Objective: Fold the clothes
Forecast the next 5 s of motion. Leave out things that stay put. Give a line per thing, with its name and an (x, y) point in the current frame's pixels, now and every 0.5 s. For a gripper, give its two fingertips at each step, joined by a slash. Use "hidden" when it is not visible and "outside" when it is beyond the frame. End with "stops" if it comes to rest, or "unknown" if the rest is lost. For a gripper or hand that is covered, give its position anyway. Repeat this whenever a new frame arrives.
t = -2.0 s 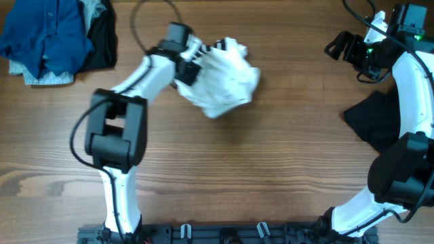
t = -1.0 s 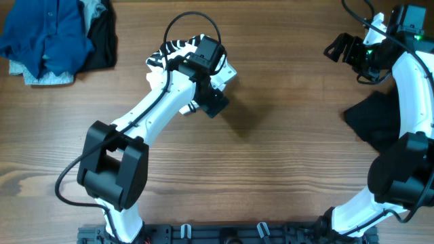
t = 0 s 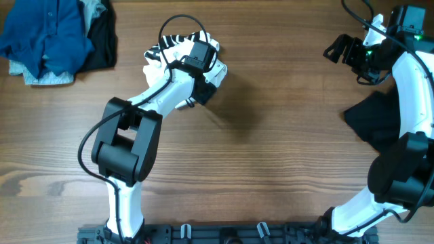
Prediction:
white shirt with black print: (182, 68) (187, 40) (171, 15) (94, 5) (66, 2) (52, 3) (45, 19) (41, 27) (42, 28) (40, 30) (40, 31)
robot's left gripper: (192, 82)/(205, 93) (190, 78)/(191, 78) (152, 7)/(153, 8) outside outside outside (36, 35)/(48, 48) (31, 50)/(69, 53) outside (31, 36)/(58, 21) (30, 37)/(57, 21)

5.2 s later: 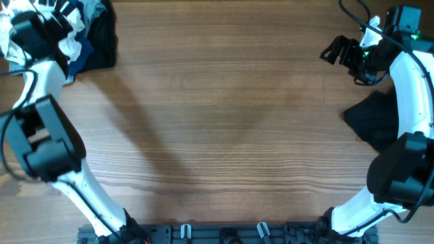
robot's left gripper: (25, 28)/(55, 12) outside (9, 40)/(46, 22) (13, 46)/(49, 27) (13, 46)/(50, 28) (13, 46)/(50, 28) (13, 46)/(50, 28) (13, 46)/(50, 28) (54, 33)/(95, 22) (88, 51)/(129, 48) (114, 116)/(150, 118)
robot's right gripper: (323, 56)/(349, 71) (337, 37)/(370, 43) (366, 51)/(418, 46) (360, 58)/(411, 52) (310, 118)/(350, 107) (310, 128)/(348, 123) stops

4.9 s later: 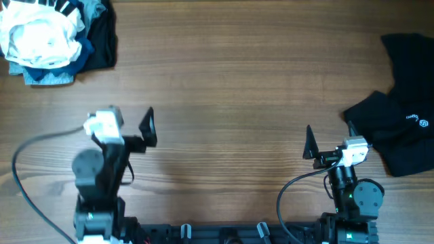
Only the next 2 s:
robot's left gripper: (113, 109)/(149, 110) (114, 123)/(150, 126) (118, 128)/(153, 131) stops

